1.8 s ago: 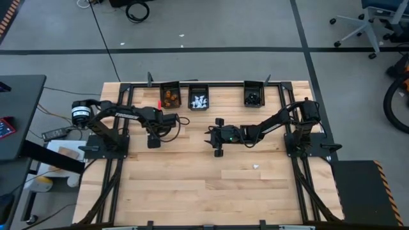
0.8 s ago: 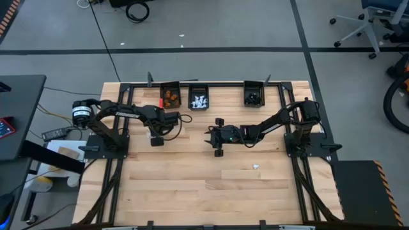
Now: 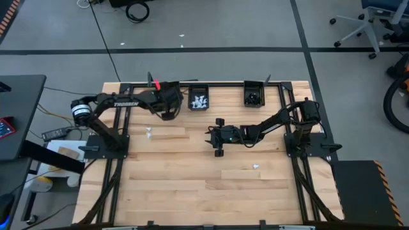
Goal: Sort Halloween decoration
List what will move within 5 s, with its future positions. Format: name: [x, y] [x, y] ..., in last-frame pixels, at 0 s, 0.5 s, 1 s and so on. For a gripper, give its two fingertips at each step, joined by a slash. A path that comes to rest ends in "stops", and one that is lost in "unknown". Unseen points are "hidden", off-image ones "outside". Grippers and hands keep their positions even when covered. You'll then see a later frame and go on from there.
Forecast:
robot's left gripper: [168, 97]/[169, 100] [169, 98]/[170, 101] [169, 99]/[170, 102] [169, 94]/[170, 99] [161, 92]/[163, 98] [150, 115]/[150, 121] [146, 123]/[146, 129] [151, 126]/[150, 131] stops

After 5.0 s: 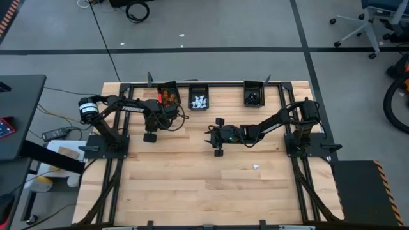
robot's left gripper: [151, 128]/[151, 128] [152, 125]/[152, 125] [144, 125]/[145, 131] [146, 126]/[147, 130] [146, 129]/[146, 129] [147, 128]/[147, 128] [152, 127]/[152, 127] [163, 131]/[163, 131] [172, 134]/[172, 134] [167, 132]/[167, 132] [178, 135]/[178, 135]

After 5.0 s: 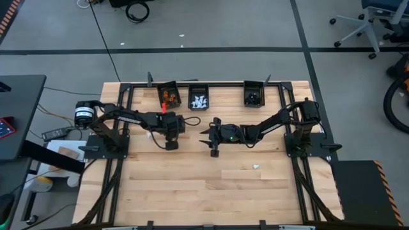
robot's left gripper: [178, 135]/[178, 135] [178, 129]/[178, 129] [174, 135]/[174, 135] [178, 142]/[178, 142] [182, 142]/[182, 142] [176, 133]/[176, 133] [173, 129]/[173, 129] stops
robot's right gripper: [199, 140]/[200, 133] [199, 137]/[201, 130] [199, 139]/[201, 132] [200, 139]/[201, 132] [198, 147]/[198, 139] [185, 151]/[185, 142] [177, 149]/[177, 141] [179, 147]/[179, 144] [182, 144]/[182, 142] [185, 127]/[185, 125] [188, 102]/[189, 100]

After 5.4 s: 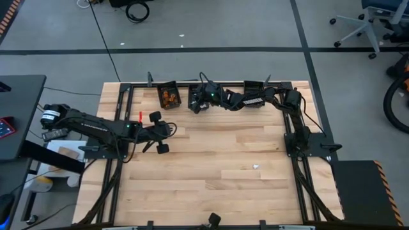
robot's left gripper: [173, 130]/[173, 130] [173, 130]/[173, 130] [164, 131]/[165, 134] [150, 130]/[154, 134] [148, 130]/[152, 134] [147, 134]/[150, 138] [148, 134]/[151, 138] [151, 135]/[152, 136] [152, 135]/[152, 135] [158, 135]/[158, 135] [168, 134]/[168, 134]
robot's right gripper: [190, 95]/[191, 93] [189, 96]/[192, 92] [186, 105]/[188, 100] [185, 132]/[186, 127] [188, 136]/[187, 131] [187, 137]/[187, 131] [187, 137]/[187, 132] [188, 137]/[187, 132] [188, 137]/[188, 132] stops

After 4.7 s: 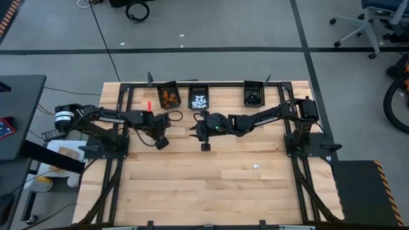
robot's left gripper: [161, 135]/[161, 135] [172, 134]/[172, 134] [181, 135]/[181, 135] [184, 137]/[184, 137] [181, 136]/[181, 136] [175, 133]/[175, 133] stops
robot's right gripper: [190, 136]/[190, 130] [191, 135]/[191, 130] [190, 135]/[191, 130] [186, 136]/[187, 128] [184, 139]/[184, 131] [183, 140]/[183, 133] [183, 140]/[183, 136] [184, 138]/[184, 135] [185, 134]/[185, 130] [187, 109]/[188, 105] [189, 100]/[191, 97]

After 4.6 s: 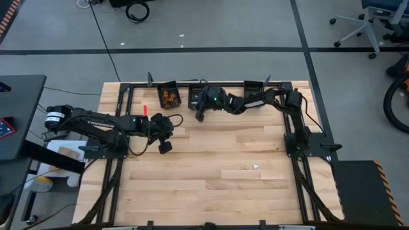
robot's left gripper: [173, 135]/[173, 135] [173, 134]/[173, 134] [173, 134]/[173, 134] [177, 133]/[177, 133] [178, 132]/[178, 132] [178, 132]/[178, 132] [184, 130]/[184, 130] [189, 126]/[189, 126] stops
robot's right gripper: [188, 105]/[189, 102] [190, 100]/[192, 97] [195, 95]/[197, 93] [195, 95]/[197, 92] [193, 96]/[196, 93] [200, 104]/[201, 100] [222, 131]/[223, 126] [239, 161]/[240, 156] [255, 169]/[256, 160] [257, 170]/[258, 161] [255, 169]/[256, 163]

